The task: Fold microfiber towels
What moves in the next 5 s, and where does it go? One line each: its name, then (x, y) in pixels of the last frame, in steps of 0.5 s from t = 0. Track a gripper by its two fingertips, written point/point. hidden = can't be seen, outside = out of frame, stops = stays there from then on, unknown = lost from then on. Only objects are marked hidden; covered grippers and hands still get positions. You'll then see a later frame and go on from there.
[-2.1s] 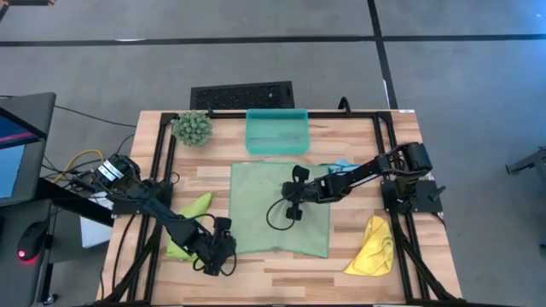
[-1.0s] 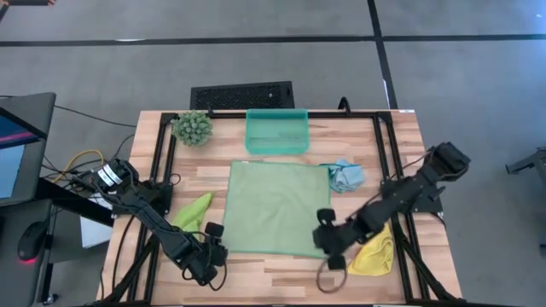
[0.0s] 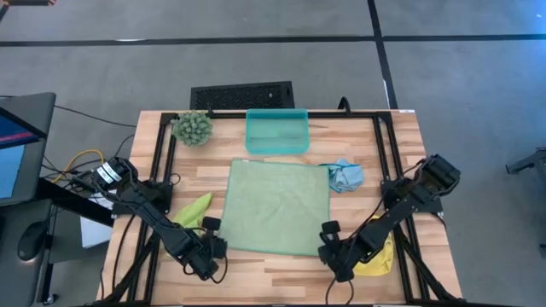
pale green microfiber towel: (277, 207) (283, 226) (287, 219) (287, 214) (290, 219) (288, 215) stops
robot's left gripper: (217, 246)/(217, 246) (220, 253)/(220, 253) (231, 208)/(231, 208) (232, 190)/(232, 190) (232, 216)/(232, 216) (230, 190)/(230, 190) (241, 188)/(241, 188) (242, 185)/(242, 185) (243, 181)/(243, 182) (238, 176)/(241, 182) (240, 182)/(243, 189)
robot's right gripper: (324, 255)/(324, 254) (334, 278)/(334, 278) (341, 238)/(341, 237) (333, 218)/(333, 217) (334, 268)/(334, 267) (334, 226)/(335, 225) (335, 216)/(335, 215) (332, 207)/(332, 207) (333, 204)/(334, 203) (338, 199)/(341, 195) (335, 200)/(336, 198)

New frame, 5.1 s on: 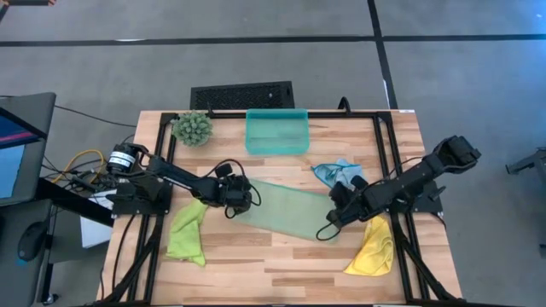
pale green microfiber towel: (288, 211) (287, 209) (286, 206) (289, 212) (288, 214) (286, 216) (285, 220) (286, 225) (288, 227) (288, 226) (283, 220)
robot's left gripper: (239, 180)/(242, 187) (239, 187)/(242, 193) (234, 183)/(236, 189) (245, 189)/(246, 195) (247, 179)/(248, 185) (255, 192)/(255, 199) (258, 183)/(259, 190) (263, 180)/(264, 184) (263, 179)/(263, 179) (257, 179)/(257, 179) (261, 171)/(261, 171)
robot's right gripper: (336, 198)/(337, 196) (331, 202)/(332, 201) (329, 204)/(329, 203) (320, 220)/(320, 220) (319, 229)/(319, 228) (311, 239)/(312, 239) (305, 262)/(305, 261) (293, 247)/(293, 246) (296, 250)/(296, 249) (277, 213)/(277, 212) (267, 206)/(267, 205)

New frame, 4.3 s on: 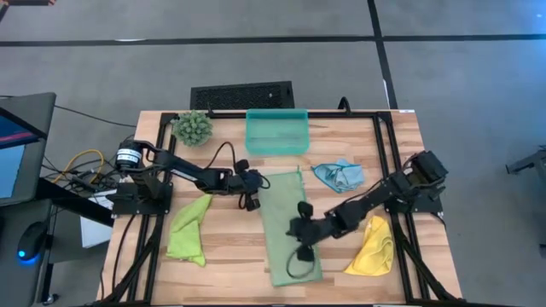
pale green microfiber towel: (289, 228) (285, 222) (281, 217) (278, 212) stops
robot's left gripper: (260, 185)/(260, 185) (259, 169)/(259, 169) (255, 179)/(255, 179) (251, 161)/(251, 161) (262, 203)/(262, 203) (257, 252)/(257, 252) (261, 246)/(261, 246) (259, 249)/(259, 249) (258, 245)/(258, 245) stops
robot's right gripper: (285, 231)/(285, 230) (270, 215)/(270, 214) (277, 190)/(277, 190) (279, 176)/(280, 175) (277, 202)/(278, 201) (294, 259)/(294, 257) (298, 263)/(294, 256) (298, 259)/(297, 257) stops

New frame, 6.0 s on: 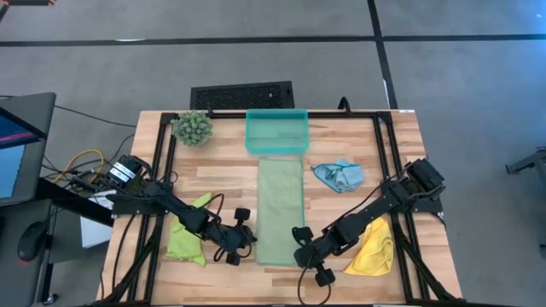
robot's left gripper: (256, 240)/(256, 240) (260, 244)/(260, 244) (258, 253)/(258, 253) (258, 254)/(258, 254) (255, 264)/(255, 264) (260, 264)/(260, 264) (263, 262)/(263, 262) (256, 265)/(256, 265) (257, 259)/(257, 259) (263, 268)/(263, 268) (258, 230)/(258, 230)
robot's right gripper: (302, 266)/(301, 266) (307, 272)/(304, 265) (297, 262)/(296, 259) (293, 257)/(292, 256) (289, 244)/(289, 243) (287, 245)/(287, 244) (282, 221)/(282, 220) (288, 225)/(288, 224) (295, 186)/(295, 185) (280, 181)/(280, 180) (283, 204)/(283, 203)

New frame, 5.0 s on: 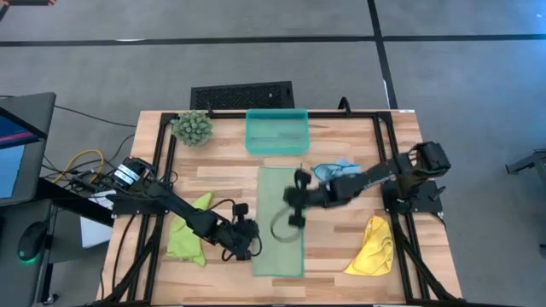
pale green microfiber towel: (280, 222) (280, 222) (280, 222) (280, 223) (279, 227) (279, 232) (279, 233) (278, 219) (278, 214) stops
robot's left gripper: (258, 230)/(258, 230) (264, 250)/(264, 250) (256, 252)/(256, 252) (252, 258)/(252, 258) (257, 246)/(257, 246) (258, 245)/(258, 245) (258, 250)/(258, 250) (241, 223)/(241, 223) (239, 214)/(239, 214) (240, 217)/(240, 217) (240, 220)/(240, 220)
robot's right gripper: (283, 204)/(283, 203) (278, 263)/(277, 256) (271, 286)/(269, 274) (269, 275)/(268, 268) (272, 272)/(272, 271) (274, 285)/(274, 284) (269, 265)/(269, 264) (265, 218)/(265, 217) (268, 197)/(268, 197) (265, 193)/(265, 192) (265, 193)/(265, 192)

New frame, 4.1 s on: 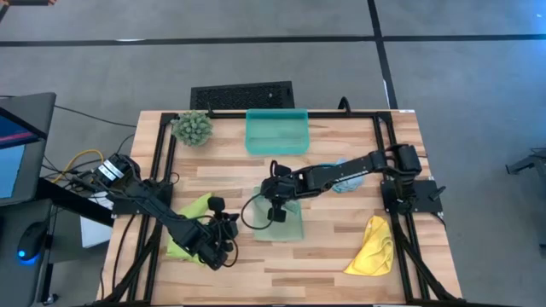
robot's left gripper: (239, 214)/(239, 214) (240, 217)/(240, 217) (241, 221)/(241, 221) (242, 222)/(242, 222) (242, 222)/(242, 222) (242, 223)/(242, 223) (256, 225)/(256, 225) (254, 232)/(254, 232) (256, 233)/(256, 233) (253, 243)/(253, 243) (253, 238)/(253, 238)
robot's right gripper: (267, 196)/(267, 195) (265, 191)/(265, 190) (267, 198)/(267, 197) (271, 198)/(271, 197) (274, 189)/(275, 185) (279, 203)/(279, 200) (280, 205)/(280, 204) (264, 204)/(264, 204) (259, 191)/(260, 191) (263, 188)/(263, 188) (248, 204)/(249, 204)

